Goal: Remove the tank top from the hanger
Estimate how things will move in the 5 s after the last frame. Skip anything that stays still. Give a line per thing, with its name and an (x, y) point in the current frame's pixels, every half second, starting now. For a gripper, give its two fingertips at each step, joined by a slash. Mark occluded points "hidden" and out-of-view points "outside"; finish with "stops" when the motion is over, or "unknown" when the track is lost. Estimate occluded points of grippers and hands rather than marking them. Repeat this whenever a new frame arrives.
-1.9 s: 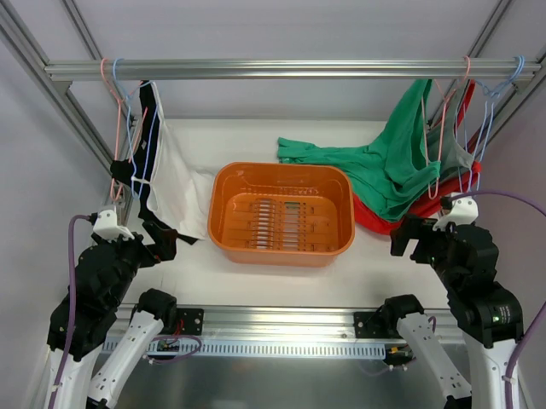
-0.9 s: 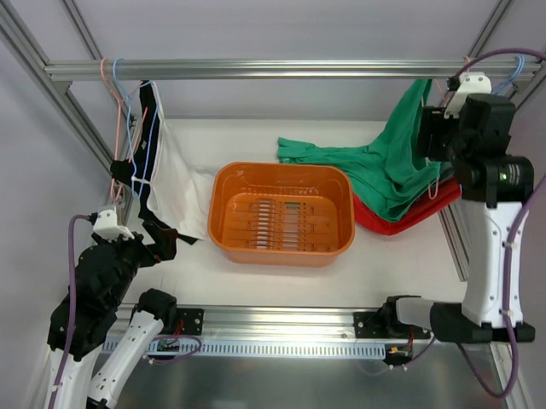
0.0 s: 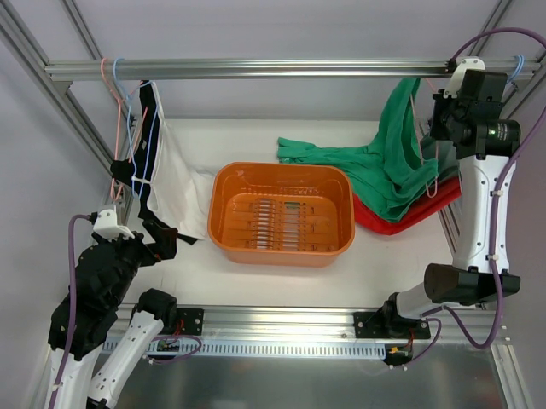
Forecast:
green tank top: (381, 162) (381, 160) (383, 159) (382, 171) (388, 193) (400, 216) (399, 219) (396, 220) (387, 218) (382, 228) (367, 235)
pink wire hanger: (433, 120) (432, 118) (434, 125) (435, 161) (444, 196) (459, 215) (455, 217) (447, 216) (434, 234) (448, 220) (449, 174)
robot's left gripper: (143, 233)/(175, 228) (143, 233)/(176, 228) (143, 234)/(175, 229) (159, 228)/(189, 227) (254, 176)/(277, 190) (383, 144)/(402, 180) (405, 142)/(421, 172) (422, 145)/(422, 145) (391, 112)/(391, 112) (405, 157)/(405, 157) (393, 246)/(393, 246)
robot's right gripper: (437, 126)/(439, 126) (435, 125)/(435, 125) (439, 121)/(439, 121) (439, 177)/(440, 177) (439, 238)/(439, 238) (469, 247)/(469, 247) (462, 244)/(462, 244) (455, 243)/(455, 243) (437, 259)/(437, 259) (451, 263)/(451, 263) (452, 202)/(452, 202)

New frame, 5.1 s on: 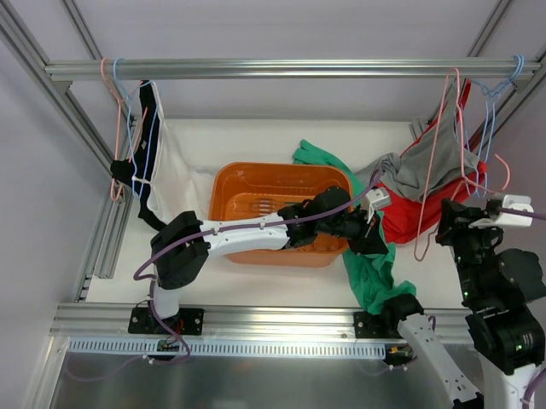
green tank top: (362, 237) (363, 234) (363, 232) (363, 232) (363, 232) (363, 232) (363, 232) (363, 232) (362, 230) (364, 220) (378, 201)
pink wire hanger: (448, 160) (437, 163) (424, 137) (417, 120) (414, 121) stops
robot's left gripper: (389, 251)/(389, 251) (376, 225)/(393, 249) (336, 194)/(358, 223) (322, 229)/(336, 261) (340, 264)/(351, 300) (349, 270)/(371, 296) (357, 277)/(383, 297) (354, 278)/(381, 293) (370, 289)/(370, 290) (392, 267)/(393, 267) (400, 182)/(401, 183)
robot's right gripper: (448, 198)/(448, 198) (442, 210)/(442, 210) (430, 137)/(430, 137) (416, 126)/(416, 126) (398, 136)/(435, 136) (430, 171)/(475, 179) (436, 196)/(483, 202) (426, 204)/(472, 205) (426, 206)/(472, 205) (446, 208)/(495, 212) (494, 218)/(544, 236)

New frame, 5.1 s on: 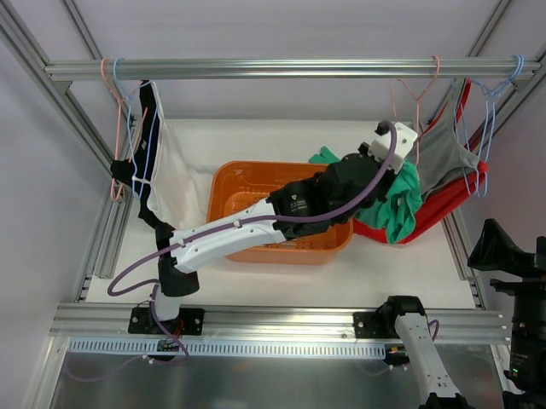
green tank top: (381, 195) (354, 148) (250, 139) (213, 148) (263, 144) (282, 150) (293, 187) (295, 211) stops
robot's left gripper: (394, 162)/(395, 162) (353, 90)/(354, 91) (229, 8)/(231, 8) (209, 45)/(210, 45) (283, 40)/(284, 40) (286, 36)/(286, 36) (271, 133)/(306, 149) (244, 195)/(275, 209) (223, 235)/(251, 253) (212, 237)/(240, 254) (212, 236)/(240, 253)
robot's right gripper: (495, 218)/(544, 237) (493, 216)/(542, 234) (472, 197)/(518, 213) (448, 186)/(491, 198) (441, 185)/(483, 196) (434, 183)/(476, 194) (423, 185)/(466, 191) (447, 152)/(481, 156) (465, 143)/(493, 146) (466, 138)/(485, 138) (469, 141)/(487, 141)

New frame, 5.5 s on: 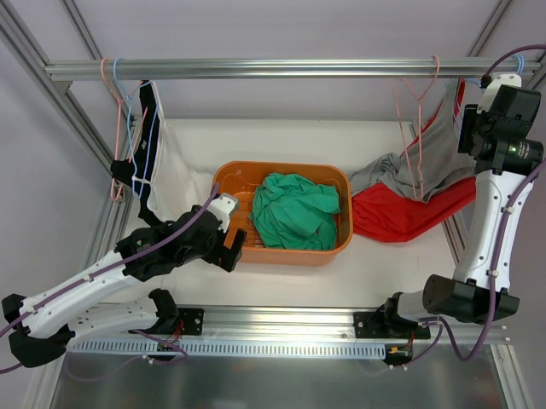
grey tank top: (428, 160) (428, 160) (428, 160) (421, 160) (422, 161) (426, 164) (423, 173) (426, 201) (432, 238) (421, 248) (415, 251)
blue wire hanger: (482, 124) (482, 124) (481, 124) (467, 122) (468, 121) (475, 118) (480, 142) (484, 185) (490, 226) (474, 230) (465, 231)
robot's left gripper: (213, 237)/(241, 254) (213, 237)/(241, 254) (209, 236)/(237, 252) (209, 236)/(237, 252) (208, 235)/(237, 251) (208, 235)/(237, 251) (209, 235)/(237, 251) (219, 209)/(248, 226) (296, 189)/(316, 221) (404, 152)/(424, 190) (419, 169)/(433, 191)
robot's right gripper: (471, 141)/(489, 142) (474, 139)/(493, 140) (477, 144)/(487, 145) (467, 139)/(467, 139) (469, 139)/(469, 139) (476, 129)/(477, 129) (484, 138)/(484, 138) (470, 212)/(471, 212) (508, 270)/(509, 270) (469, 247)/(470, 247) (471, 266)/(472, 266)

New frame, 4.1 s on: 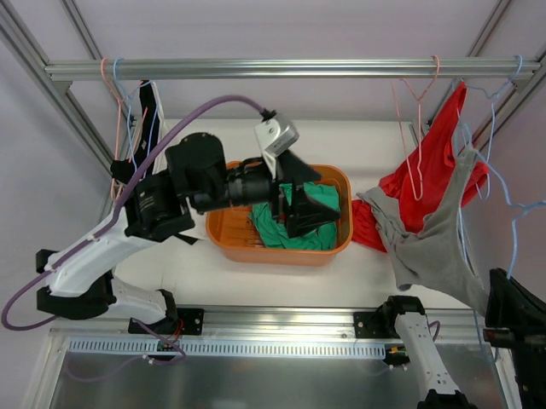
grey tank top: (433, 244) (418, 249) (414, 251) (411, 251) (408, 252) (405, 264) (398, 249) (390, 245) (385, 248) stops
blue wire hanger: (491, 230) (470, 230) (465, 232) (461, 235) (450, 249) (475, 229) (463, 156) (489, 140) (491, 167) (449, 174) (463, 121)
robot's left gripper: (321, 176)/(339, 212) (411, 161)/(430, 196) (423, 170)/(433, 185) (425, 173)/(425, 173) (402, 155)/(402, 155) (395, 201)/(395, 201) (395, 258)/(395, 259) (390, 266)/(390, 267) (380, 255)/(388, 265) (369, 208)/(383, 240) (335, 227)/(348, 259)
robot's right gripper: (499, 267)/(500, 267) (471, 250)/(471, 250) (471, 266)/(472, 266) (468, 266)/(468, 265) (458, 301)/(459, 301) (477, 279)/(478, 279) (470, 193)/(471, 193) (467, 163)/(468, 163) (501, 207)/(502, 207) (448, 197)/(449, 197) (464, 129)/(464, 129)

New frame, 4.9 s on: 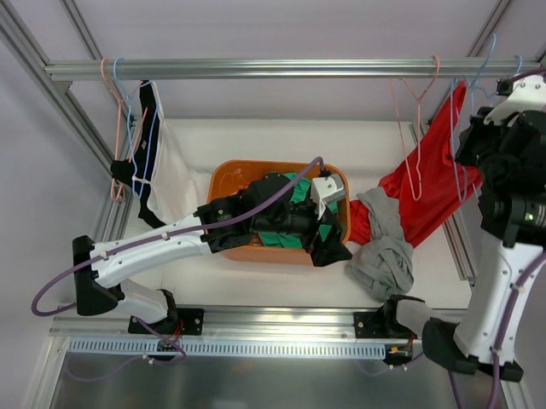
grey tank top: (382, 251) (382, 251) (382, 251) (382, 251) (382, 250) (382, 247) (388, 239) (374, 209) (317, 172) (271, 177) (260, 206)
blue wire hanger: (466, 121) (445, 118) stops
robot's left gripper: (339, 224)/(352, 256) (327, 230)/(338, 263) (338, 230)/(350, 262) (376, 227)/(390, 256) (380, 255)/(393, 280) (382, 275)/(384, 277) (388, 257)/(390, 260) (380, 193)/(382, 195) (306, 121)/(309, 123) (276, 172)/(279, 174) (237, 153)/(271, 165)
robot's right gripper: (465, 133)/(465, 133) (436, 134)/(436, 134) (433, 135)/(446, 138) (450, 166)/(493, 180) (438, 203)/(484, 212) (440, 209)/(487, 218) (445, 211)/(492, 220) (451, 213)/(500, 223) (447, 207)/(495, 218) (430, 196)/(472, 202) (408, 182)/(442, 186)

